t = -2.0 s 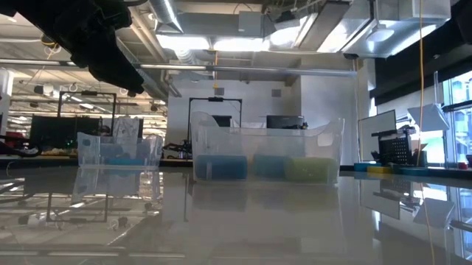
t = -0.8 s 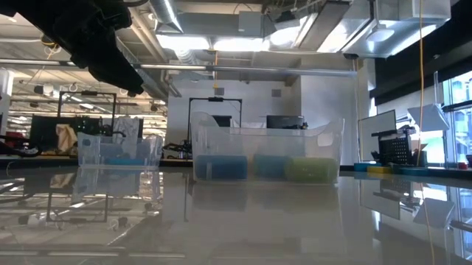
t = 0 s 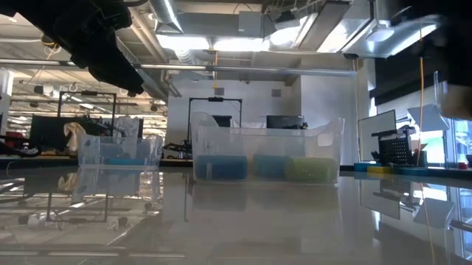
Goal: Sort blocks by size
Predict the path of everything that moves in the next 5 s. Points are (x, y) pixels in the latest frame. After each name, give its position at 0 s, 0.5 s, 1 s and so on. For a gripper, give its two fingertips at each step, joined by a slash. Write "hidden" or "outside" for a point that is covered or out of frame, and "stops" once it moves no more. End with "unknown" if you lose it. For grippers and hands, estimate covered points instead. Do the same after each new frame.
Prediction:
tan wooden block: (460, 102) (351, 85) (298, 94) (288, 112) hidden hidden hidden hidden hidden hidden hidden
robot's right gripper: outside/(456, 116) (320, 86)/(319, 88) (277, 90)/(280, 91) (275, 117)/(277, 115) (278, 123)/(279, 119) (300, 105)/(298, 106) (400, 80)/(387, 88) outside outside outside outside

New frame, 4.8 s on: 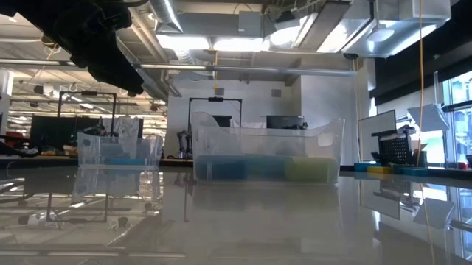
red cube block: hidden hidden hidden hidden hidden (394, 93) (360, 92) (304, 90) (267, 97) (259, 117) hidden
robot's right gripper: outside outside outside outside outside (438, 85)/(437, 86) (341, 89)/(342, 90) (286, 85)/(287, 85) (260, 93)/(261, 93) (253, 116)/(255, 116) (248, 120)/(255, 121)

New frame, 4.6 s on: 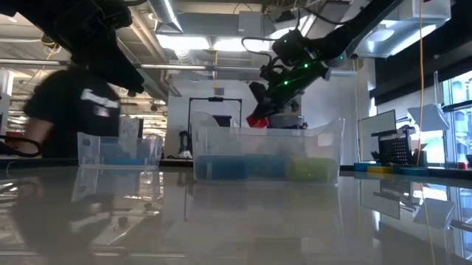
robot's right gripper: (252, 118)/(253, 118) (246, 119)/(254, 121) (235, 94)/(243, 98) (248, 63)/(254, 67) (274, 61)/(276, 69) (316, 50)/(312, 65) (424, 51)/(409, 74) outside outside outside outside

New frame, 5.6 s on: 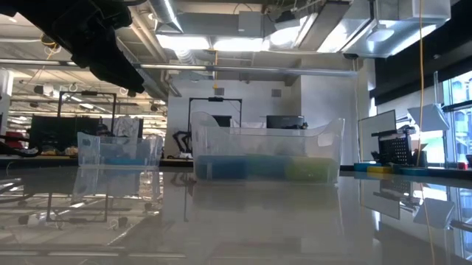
green block: hidden (407, 79) (315, 85) (280, 93) (273, 112) (271, 131) hidden hidden hidden hidden hidden
robot's right gripper: outside (389, 66)/(389, 68) (307, 84)/(308, 84) (274, 90)/(276, 90) (270, 113)/(272, 113) (260, 129)/(264, 129) (253, 129)/(266, 129) (267, 100)/(277, 101) (316, 71)/(319, 77) (393, 54)/(387, 66) outside

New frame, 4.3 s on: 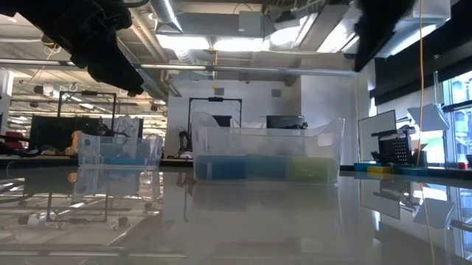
red rectangular block: hidden hidden hidden hidden hidden hidden hidden hidden (375, 85) (305, 97) (279, 107)
robot's right gripper: (360, 62)/(358, 71) (461, 30)/(443, 51) outside outside outside outside outside outside (370, 94)/(370, 93) (302, 104)/(303, 103) (255, 101)/(257, 101)

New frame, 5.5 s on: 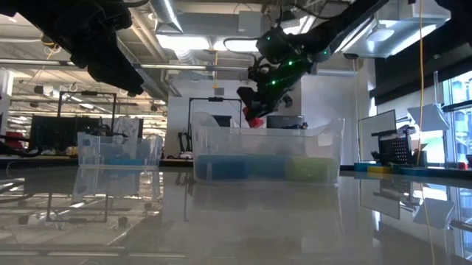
robot's left gripper: (143, 92)/(143, 85) (143, 92)/(142, 85) (74, 102)/(62, 84) outside outside outside outside outside outside (98, 96)/(97, 91) (132, 95)/(137, 95)
robot's right gripper: (246, 120)/(249, 120) (237, 110)/(247, 111) (218, 74)/(228, 78) (215, 74)/(227, 81) (212, 86)/(225, 91) (212, 91)/(225, 95) (212, 91)/(225, 95) (212, 91)/(225, 95) (212, 90)/(225, 95) (212, 90)/(225, 95) (210, 100)/(224, 103)

